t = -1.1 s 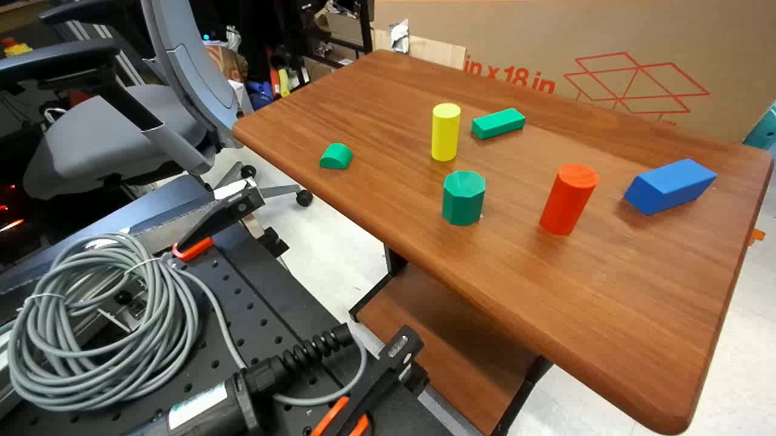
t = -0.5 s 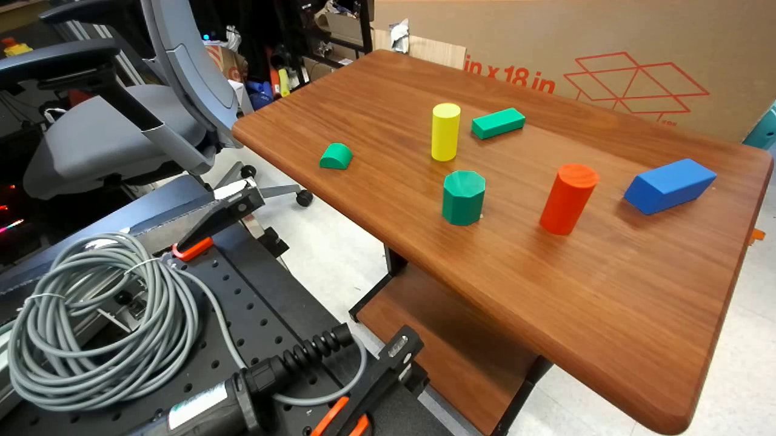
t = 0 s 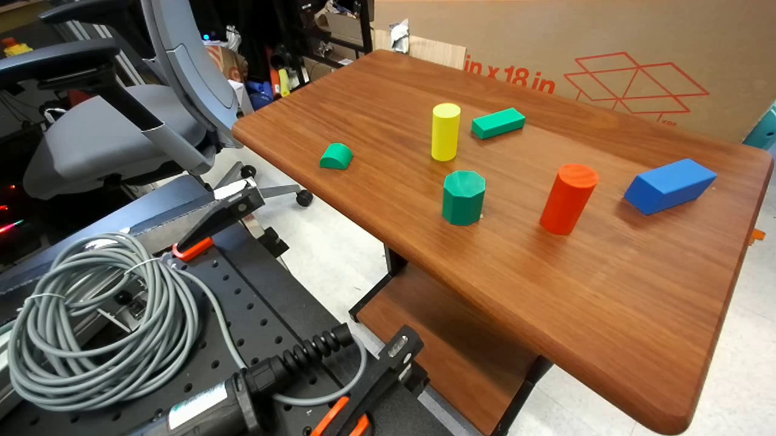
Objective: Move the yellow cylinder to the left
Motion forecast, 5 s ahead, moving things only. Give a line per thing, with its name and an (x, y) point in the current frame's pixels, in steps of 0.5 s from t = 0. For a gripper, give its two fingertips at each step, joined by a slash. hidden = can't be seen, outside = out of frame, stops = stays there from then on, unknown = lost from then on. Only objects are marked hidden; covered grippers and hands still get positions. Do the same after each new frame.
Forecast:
yellow cylinder: (445, 132) (445, 132) (445, 132) (445, 132) (445, 132) (445, 132) (445, 132) (449, 127) (430, 85) (362, 51) (321, 80)
gripper: outside outside (335, 74)/(299, 46) (390, 138)/(346, 104) (431, 152)/(384, 118) (461, 147)/(412, 116) (474, 137)/(426, 113) (465, 132)/(446, 122) (449, 84)/(431, 74) (371, 44)/(357, 35) (332, 84)/(319, 76)

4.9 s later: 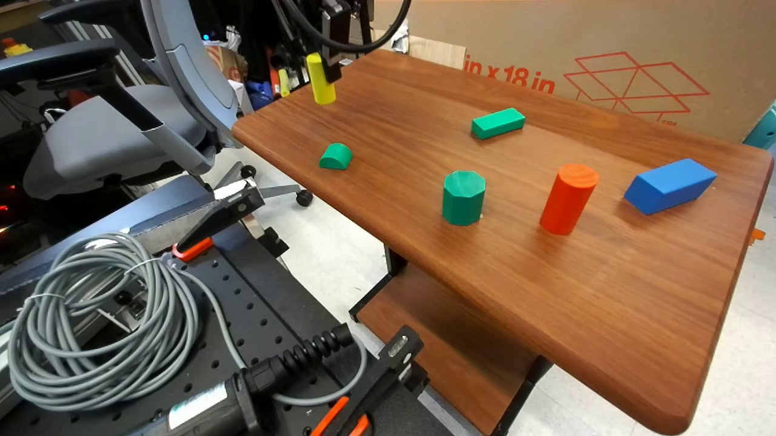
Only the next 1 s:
yellow cylinder: (321, 79) (320, 89) (318, 99)
gripper: (334, 76)/(322, 68) (330, 97)/(317, 91) (350, 82)/(319, 67)

